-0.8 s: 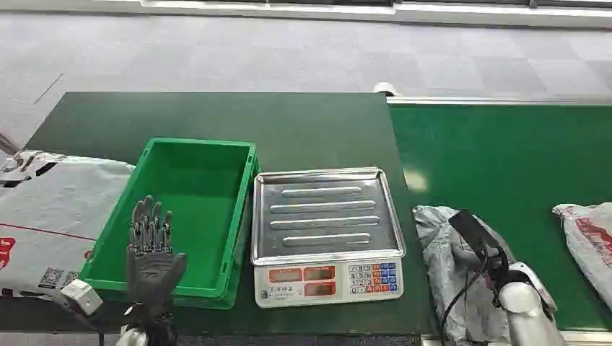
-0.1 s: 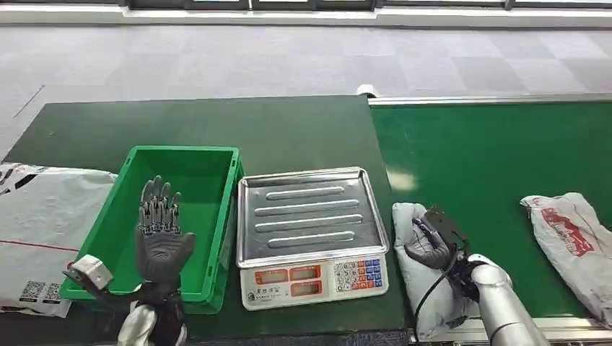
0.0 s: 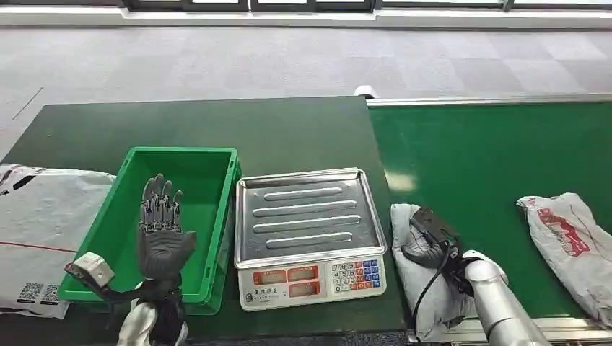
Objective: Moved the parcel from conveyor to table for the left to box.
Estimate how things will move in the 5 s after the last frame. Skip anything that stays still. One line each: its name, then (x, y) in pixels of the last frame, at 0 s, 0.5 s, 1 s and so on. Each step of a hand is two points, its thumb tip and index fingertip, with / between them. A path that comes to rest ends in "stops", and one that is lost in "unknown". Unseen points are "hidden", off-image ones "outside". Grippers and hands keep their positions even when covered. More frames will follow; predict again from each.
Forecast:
grey plastic parcel with red print: (434, 271) (433, 273) (434, 273) (447, 266) (514, 186) (487, 173) (434, 163) (304, 171) (292, 191) (282, 204) (282, 204)
white plastic parcel with red print: (574, 255) (569, 258) (565, 261) (568, 267) (564, 268) (557, 267) (550, 267) (541, 267) (533, 266) (525, 266) (517, 266)
left robot hand: (192, 232)/(180, 191) (193, 232)/(181, 190) (193, 237)/(180, 193) (183, 249)/(168, 204) (188, 250)/(175, 203) (193, 245)/(179, 197) (196, 237)/(182, 189) (191, 219)/(174, 173) (179, 215)/(162, 168) (175, 212)/(159, 166) (175, 211)/(158, 164)
right robot hand: (403, 249)/(412, 223) (404, 249)/(408, 223) (406, 248)/(405, 225) (434, 225)/(453, 215) (528, 162)/(559, 156) (495, 128)/(525, 118) (434, 104)/(460, 89) (292, 123)/(306, 99) (269, 163)/(271, 139) (261, 201)/(254, 173) (263, 207)/(257, 173)

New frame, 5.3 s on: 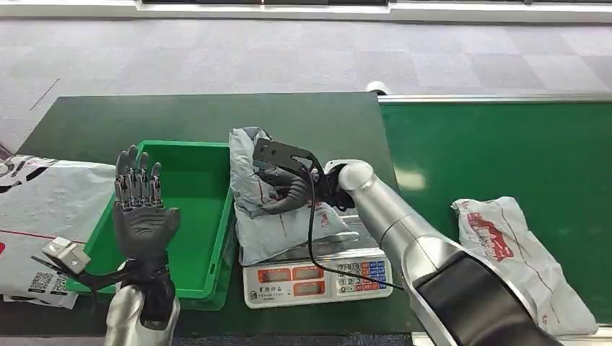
grey plastic parcel with red print: (282, 204) (284, 203) (285, 200) (283, 200) (281, 199) (273, 199) (258, 202) (189, 183) (171, 185) (185, 195) (183, 197)
white plastic parcel with red print: (513, 266) (506, 266) (498, 266) (488, 265) (478, 265) (467, 265) (454, 265) (446, 264) stops
left robot hand: (175, 210)/(158, 163) (193, 196)/(155, 163) (241, 156)/(185, 90) (261, 160)/(223, 102) (279, 173)/(266, 133) (271, 177)/(256, 144) (248, 175)/(225, 140) (169, 155)/(138, 123) (145, 151)/(89, 112) (157, 157)/(73, 106) (167, 162)/(96, 110)
right robot hand: (263, 208)/(257, 174) (263, 194)/(257, 155) (371, 128)/(401, 83) (427, 142)/(476, 99) (486, 161)/(558, 128) (497, 189)/(566, 164) (501, 211)/(569, 187) (489, 213)/(551, 189) (482, 215)/(540, 189) (478, 215)/(534, 189) (472, 218)/(526, 191)

